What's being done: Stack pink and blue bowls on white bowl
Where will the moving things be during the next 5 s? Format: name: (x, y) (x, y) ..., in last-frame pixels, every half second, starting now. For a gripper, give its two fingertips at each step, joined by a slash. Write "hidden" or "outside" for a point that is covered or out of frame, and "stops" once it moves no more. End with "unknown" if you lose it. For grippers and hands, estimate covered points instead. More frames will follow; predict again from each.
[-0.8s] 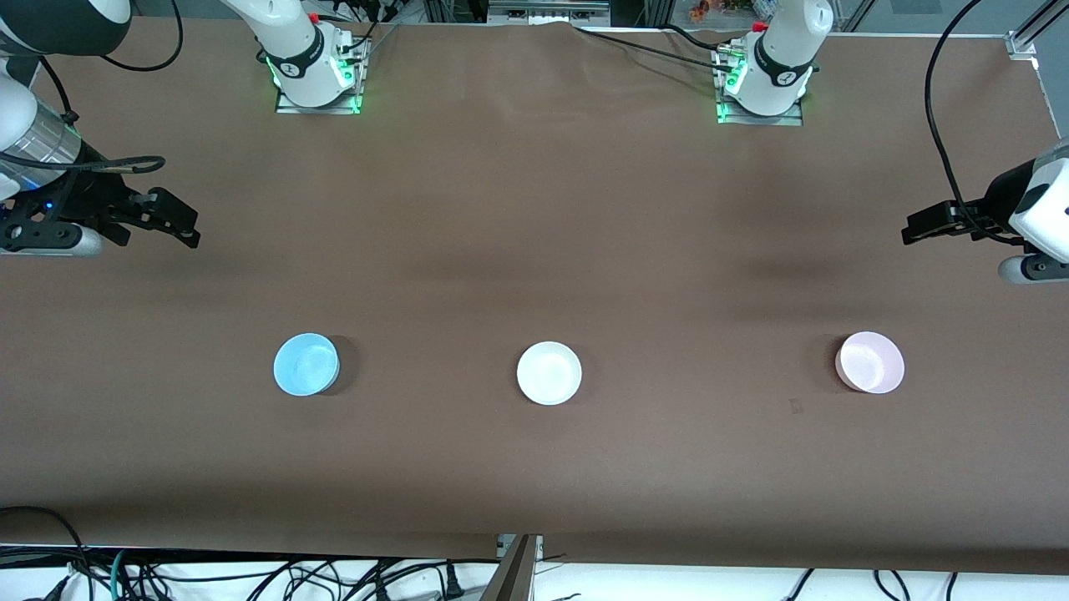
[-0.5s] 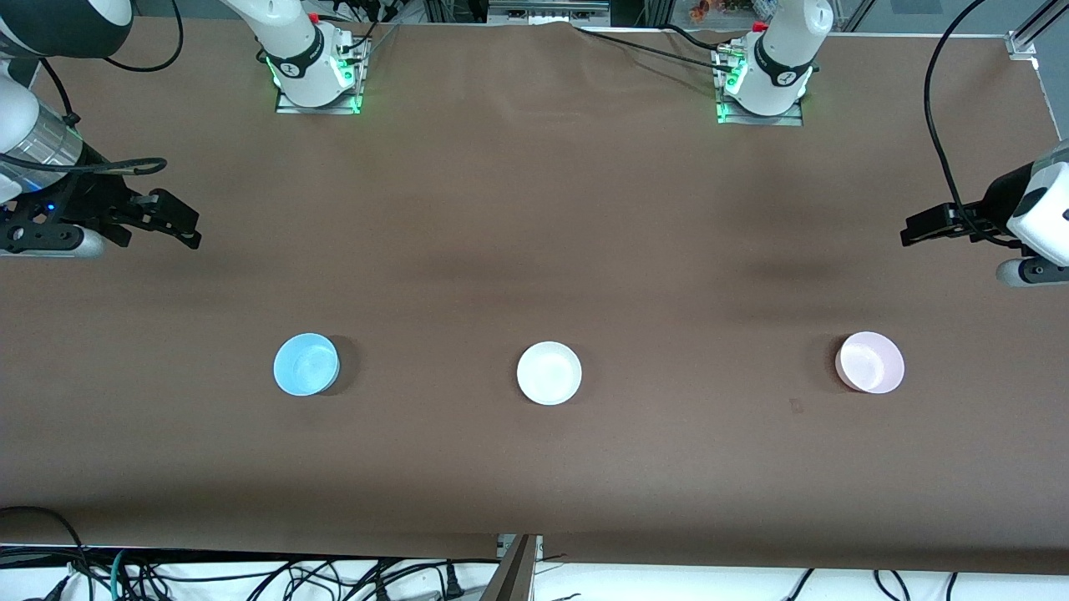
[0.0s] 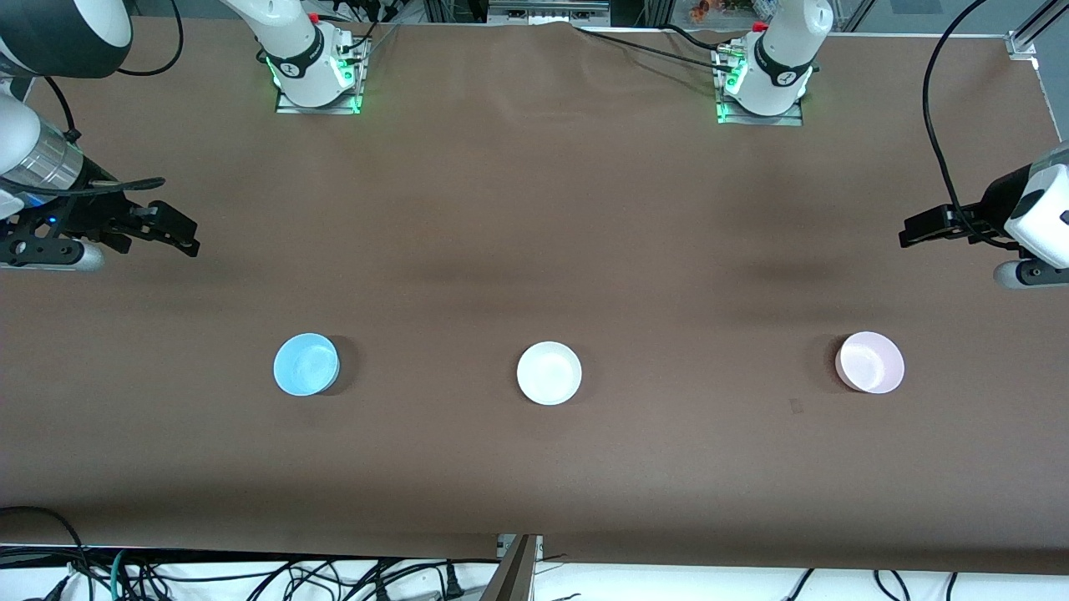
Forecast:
pink bowl: (870, 362) (870, 362) (870, 362) (870, 362) (870, 362) (869, 362) (851, 371) (766, 382) (621, 374) (561, 372) (553, 371)
robot's left gripper: (903, 240)/(966, 236) (907, 251)/(968, 246) (935, 280)/(991, 280) (911, 342)/(953, 340) (890, 361)/(927, 360) (884, 362)/(903, 361) (891, 366)/(892, 366) (789, 379)/(791, 379) (641, 367)/(642, 366) (586, 366)/(588, 366) (580, 362)/(581, 362)
robot's right gripper: (131, 248)/(193, 251) (124, 249)/(187, 252) (125, 249)/(187, 253) (132, 254)/(194, 257) (153, 263)/(213, 265) (144, 264)/(205, 267) (137, 277)/(199, 279) (148, 291)/(208, 294) (173, 315)/(230, 316) (228, 371)/(276, 370) (250, 380)/(293, 378)

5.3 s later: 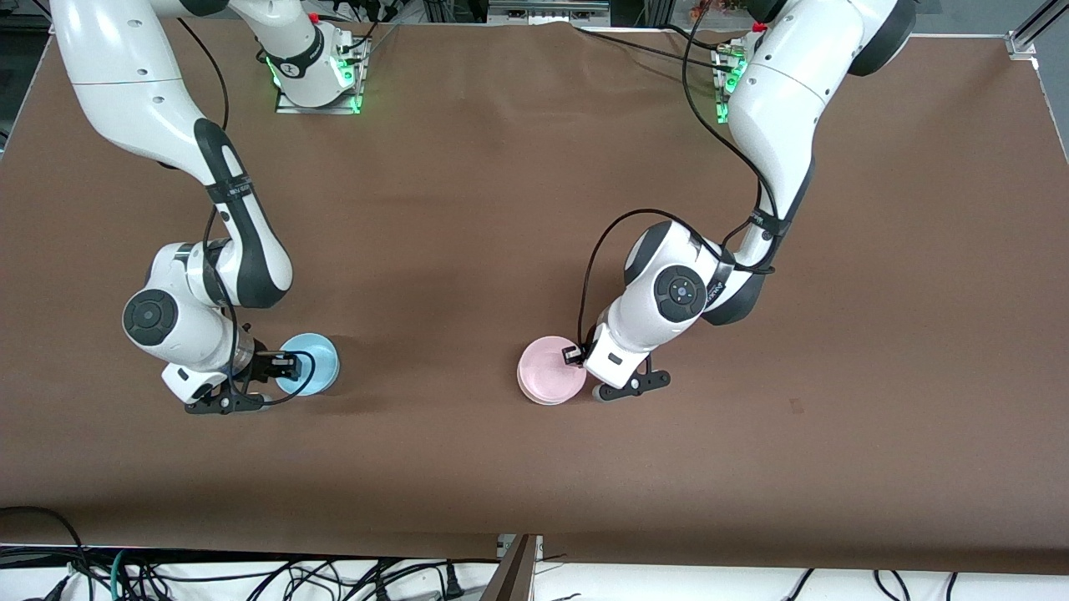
blue bowl: (306, 364) (307, 369) (339, 367) (399, 362) (471, 365) (543, 367) (554, 366) stops
robot's left gripper: (579, 362)/(580, 361) (579, 361)/(582, 360) (575, 376)/(606, 363) (750, 362)/(799, 343) (912, 295)/(971, 286) (920, 247)/(983, 239) (903, 248)/(964, 242) (905, 250)/(966, 244) stops
robot's right gripper: (264, 377)/(295, 376) (280, 372)/(283, 372) (299, 374)/(300, 374) (364, 362)/(365, 362) (487, 344)/(488, 344) (524, 356)/(525, 356) (527, 353)/(528, 354) (526, 358)/(527, 359) (506, 357)/(534, 366) (388, 360)/(439, 374) (222, 268)/(282, 270)

